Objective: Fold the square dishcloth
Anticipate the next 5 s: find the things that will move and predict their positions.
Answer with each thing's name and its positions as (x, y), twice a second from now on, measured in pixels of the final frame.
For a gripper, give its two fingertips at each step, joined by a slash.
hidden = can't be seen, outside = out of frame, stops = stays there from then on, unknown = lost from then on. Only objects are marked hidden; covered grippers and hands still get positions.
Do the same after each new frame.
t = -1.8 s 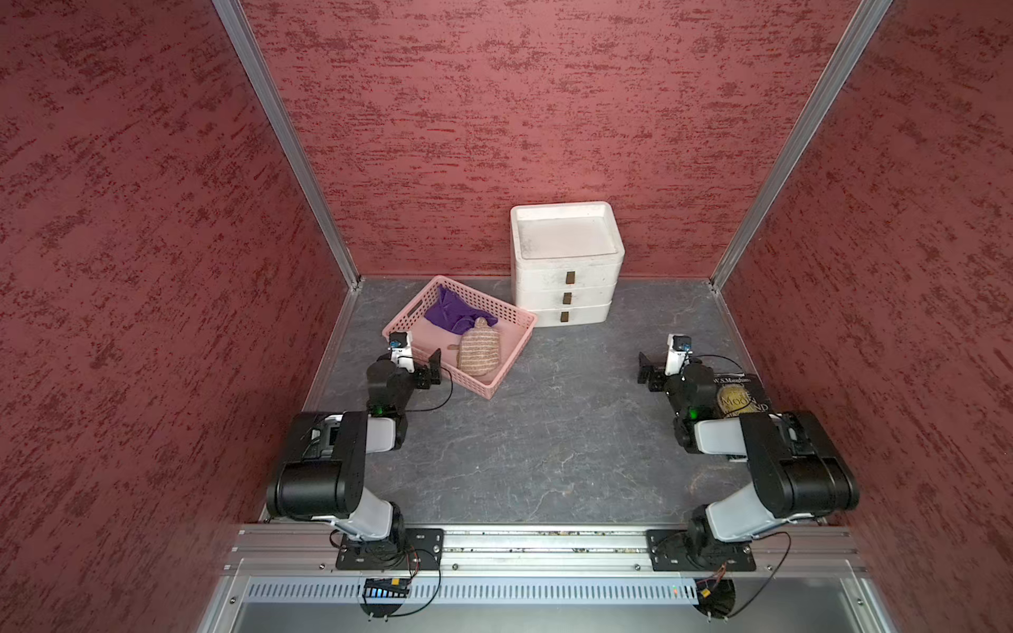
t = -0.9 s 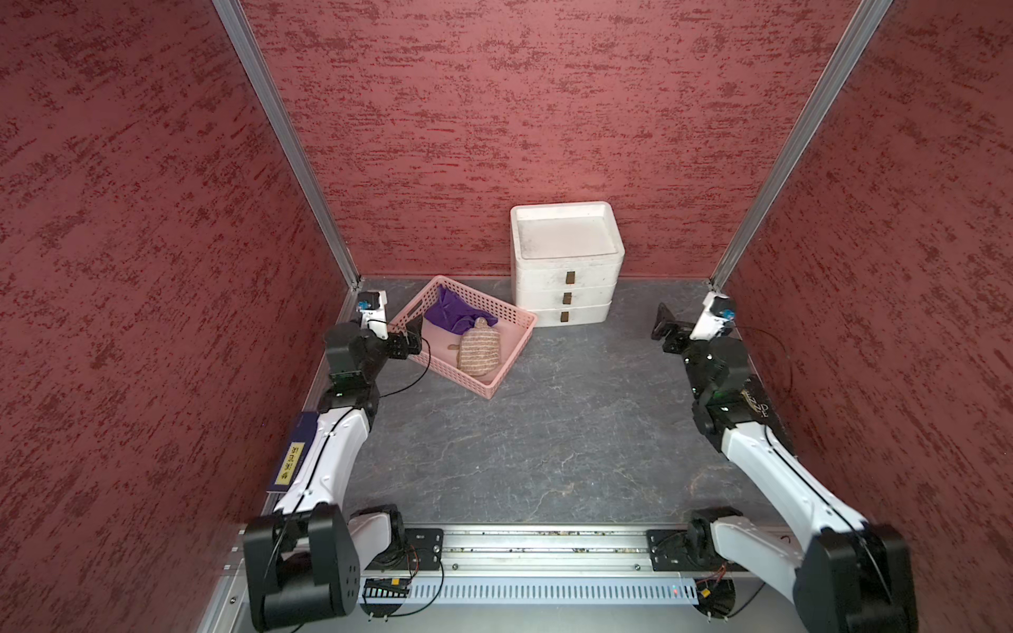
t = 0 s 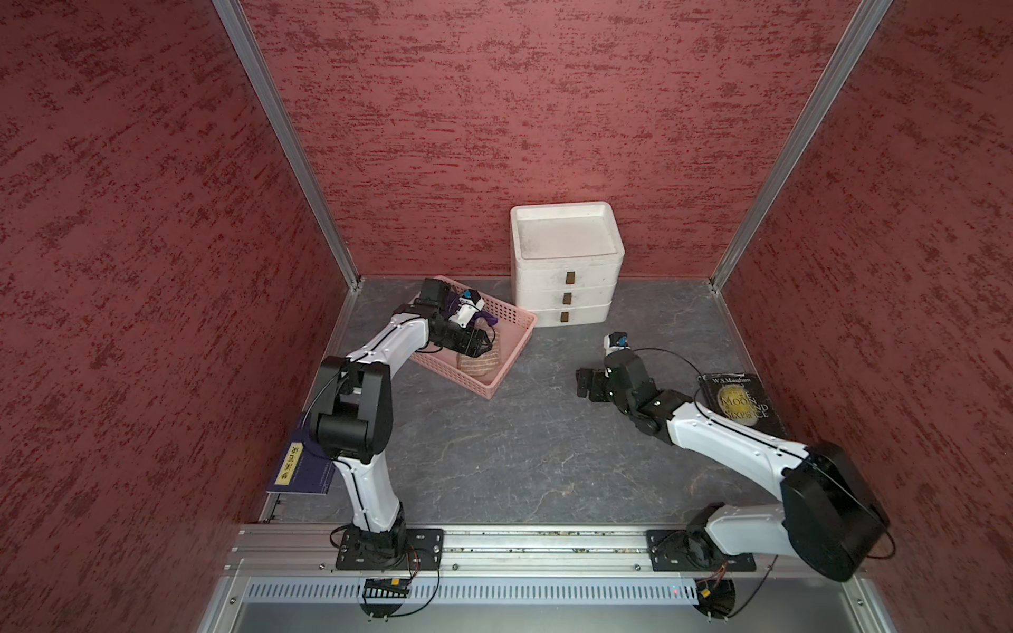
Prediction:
beige striped dishcloth: (478, 348) (468, 341) (457, 333) (490, 339) (530, 393) (524, 406) (517, 392) (516, 391) (512, 395) (520, 405) (542, 422)
robot's left gripper: (469, 339)/(490, 347) (474, 352)/(474, 352) (431, 339)/(431, 339) (477, 327)/(478, 328) (524, 385)/(524, 385) (495, 380)/(495, 381) (491, 384)/(492, 384) (491, 385)/(491, 385) (481, 376)/(498, 391) (475, 374)/(492, 401) (507, 409)/(515, 428)
robot's right gripper: (577, 373)/(612, 374) (545, 377)/(578, 373) (542, 376)/(573, 373) (544, 371)/(577, 368) (589, 357)/(626, 361) (565, 419)/(597, 407) (519, 446)/(541, 423) (529, 428)/(541, 416) (539, 413)/(540, 412) (531, 387)/(532, 386) (544, 402)/(545, 402)

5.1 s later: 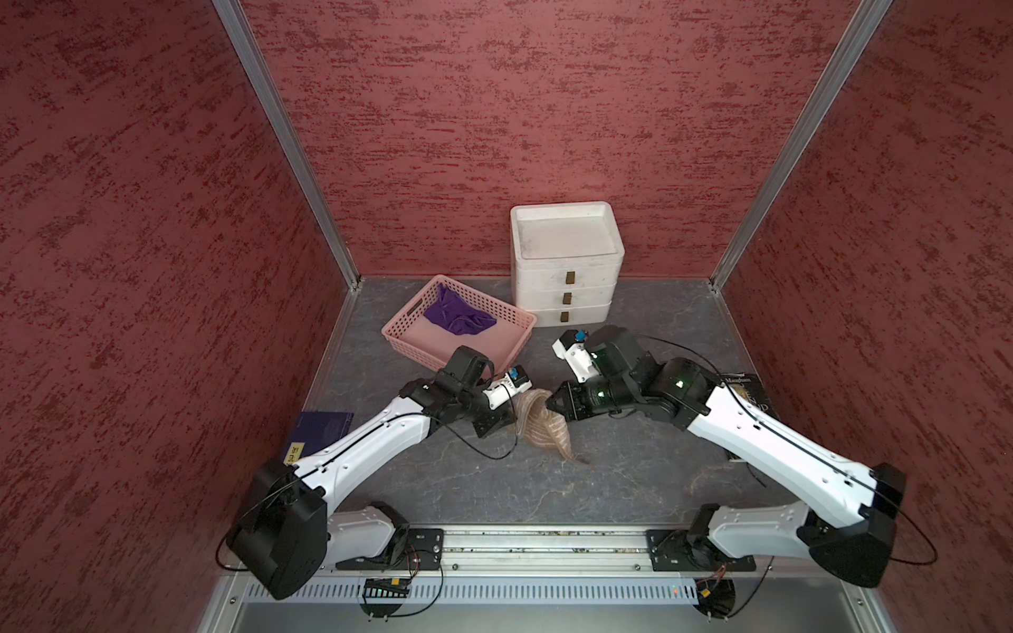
beige striped dishcloth: (544, 424) (567, 428) (586, 432) (586, 433) (573, 438) (561, 443) (560, 443) (562, 442) (550, 443) (546, 443) (540, 443)
robot's left gripper: (509, 407)/(515, 419) (529, 370)/(534, 379) (536, 409)/(538, 417) (539, 389)/(542, 395) (533, 343)/(537, 351) (504, 434)/(507, 445) (525, 486)/(523, 499) (539, 480)/(539, 480) (508, 491)/(508, 492) (509, 487)/(509, 488) (501, 475)/(501, 476)
robot's right gripper: (549, 403)/(550, 403) (621, 408)/(622, 409) (611, 405)/(643, 407) (611, 415)/(630, 418) (588, 430)/(615, 432) (535, 427)/(556, 422) (540, 424)/(549, 421) (551, 419)/(552, 419) (574, 397)/(589, 394) (583, 414)/(615, 407) (571, 513)/(590, 493)

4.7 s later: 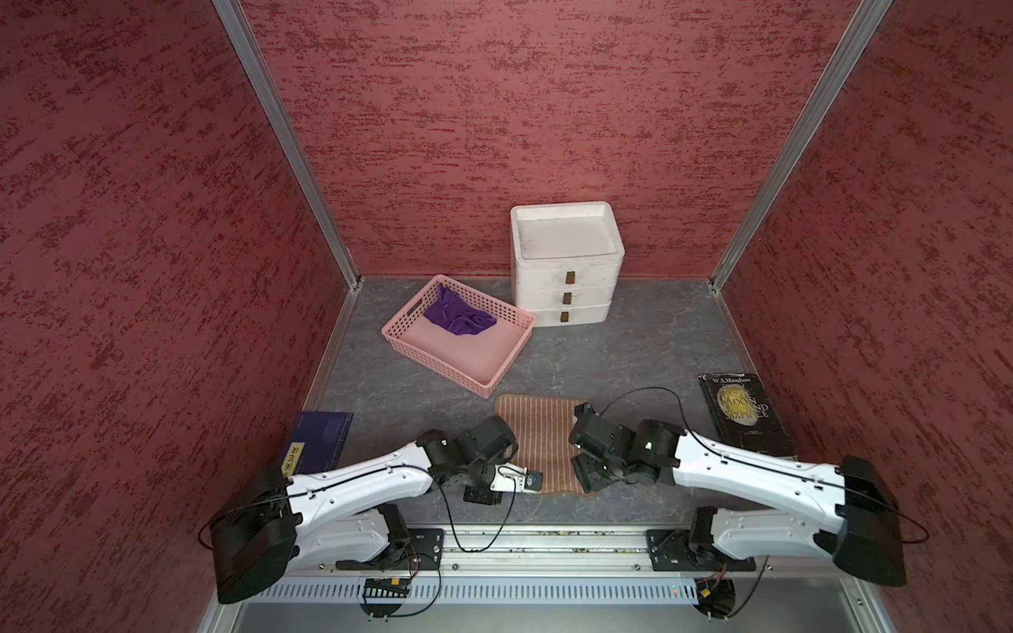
beige striped dishcloth: (544, 443) (537, 443) (527, 444) (514, 449) (510, 458) (513, 453) (514, 449) (513, 445) (527, 452) (549, 466) (549, 453)
robot's left gripper: (506, 484)/(506, 485) (496, 476)/(495, 477) (485, 479)/(485, 480) (474, 465)/(474, 466) (468, 443)/(468, 444) (482, 418)/(482, 419) (483, 405)/(484, 415) (476, 395)/(483, 424) (468, 422)/(473, 449) (498, 412)/(501, 437) (522, 380)/(524, 404)
robot's right gripper: (577, 473)/(604, 461) (558, 512)/(574, 493) (561, 500)/(561, 500) (548, 486)/(549, 486) (541, 475)/(542, 474) (548, 452)/(549, 452) (550, 439)/(554, 436) (547, 420)/(556, 415) (541, 431)/(542, 430) (576, 472)/(576, 472) (569, 469)/(572, 469)

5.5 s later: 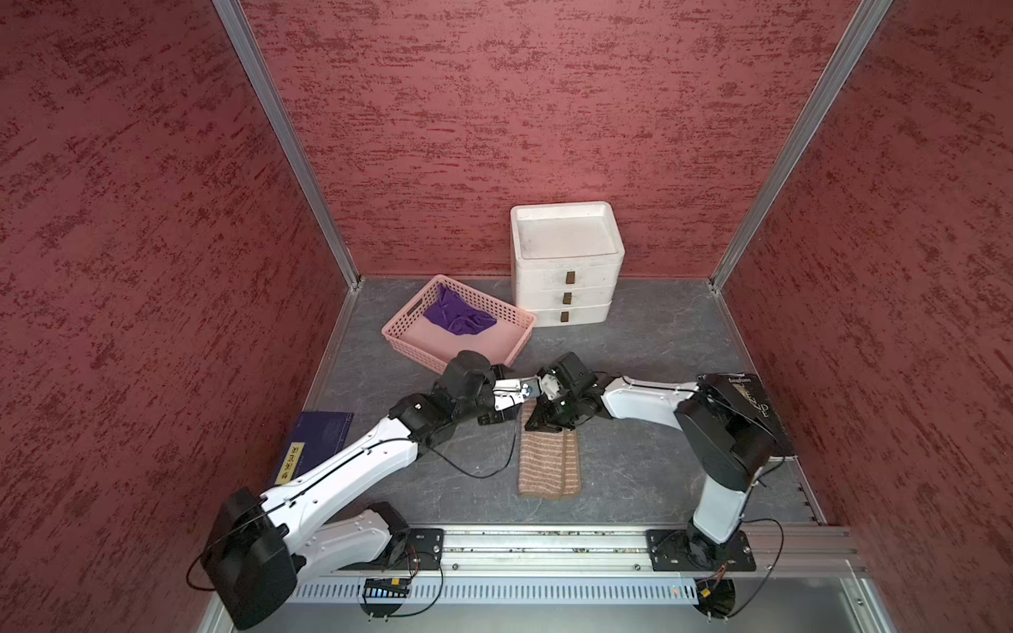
beige striped dishcloth: (549, 449) (552, 437) (554, 433) (550, 448) (541, 471) (537, 446) (536, 447) (534, 451) (527, 451) (528, 440) (526, 430)
robot's left gripper: (514, 373)/(521, 401) (534, 468)/(530, 497) (546, 469)/(542, 491) (534, 479)/(534, 480) (526, 491)/(523, 507) (535, 496)/(529, 520) (537, 492)/(536, 493) (524, 480)/(524, 481) (525, 457)/(524, 458) (530, 432)/(530, 433) (531, 391)/(529, 414)
robot's right gripper: (527, 427)/(529, 427) (532, 418)/(532, 418) (532, 415)/(533, 415) (539, 416)/(541, 416) (542, 468)/(544, 468) (548, 457)/(549, 457) (547, 454)/(548, 454) (539, 460)/(540, 460) (555, 420)/(556, 420) (552, 435)/(552, 435) (557, 432)/(558, 432)

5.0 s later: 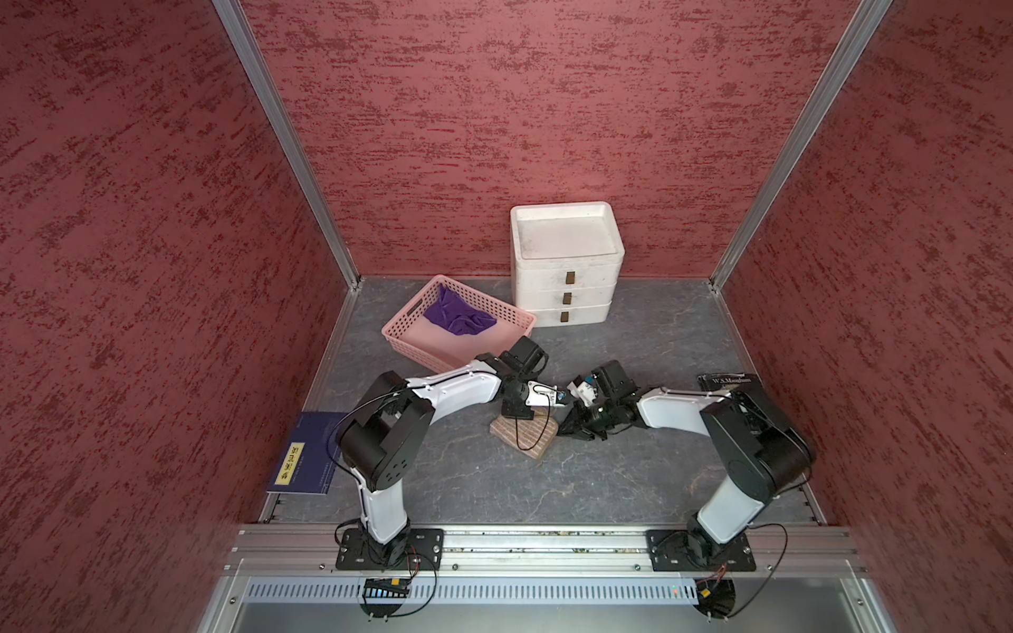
beige striped dishcloth: (526, 430) (524, 425) (524, 427) (524, 427) (550, 410) (587, 383) (597, 373) stops
purple dishcloth: (457, 313) (457, 313) (457, 313) (457, 313) (457, 313) (459, 315) (460, 320) (458, 325) (481, 384) (505, 464) (495, 492)
robot's left gripper: (531, 391)/(529, 414) (525, 351)/(528, 374) (506, 417)/(508, 429) (502, 395)/(508, 416) (449, 348)/(465, 365) (447, 327)/(469, 338) (454, 323)/(465, 327) (454, 326)/(455, 326) (488, 320)/(489, 321) (492, 420)/(493, 421) (489, 449)/(489, 450)
robot's right gripper: (557, 432)/(558, 432) (563, 421)/(565, 422) (533, 442)/(534, 442) (523, 417)/(524, 418) (523, 413)/(524, 413) (594, 375)/(595, 376) (586, 365)/(589, 367) (587, 382)/(591, 383) (584, 389)/(591, 389) (580, 388)/(593, 384) (546, 438)/(563, 427)

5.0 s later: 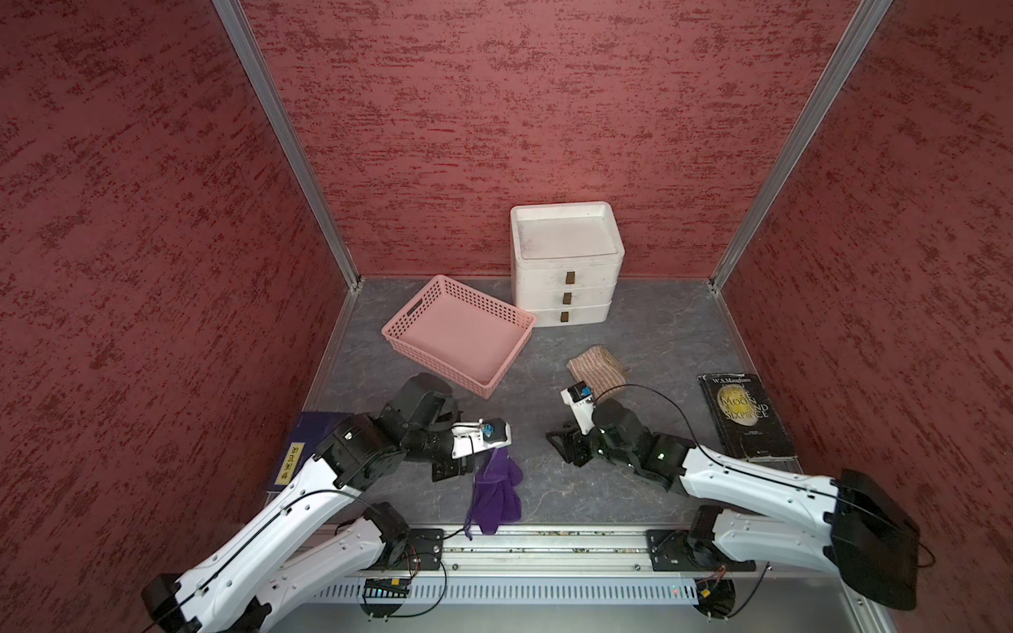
purple dishcloth: (495, 492) (488, 502) (486, 499) (506, 494) (482, 513) (480, 511) (486, 509) (492, 504) (504, 498) (532, 466) (538, 448)
robot's left gripper: (489, 449)/(489, 450) (467, 478)/(466, 479) (472, 462)/(472, 463) (495, 461)/(494, 462) (485, 478)/(485, 479) (483, 479)/(483, 480) (483, 477)/(483, 478) (485, 475)/(484, 476) (484, 468)/(484, 469) (505, 421)/(505, 422) (501, 362)/(503, 385)
robot's right gripper: (546, 438)/(563, 427) (493, 489)/(501, 469) (522, 456)/(523, 456) (537, 493)/(549, 467) (501, 501)/(507, 481) (494, 511)/(495, 503) (514, 520)/(523, 487) (494, 506)/(495, 499) (517, 485)/(518, 484) (565, 451)/(566, 451) (563, 407)/(590, 401)

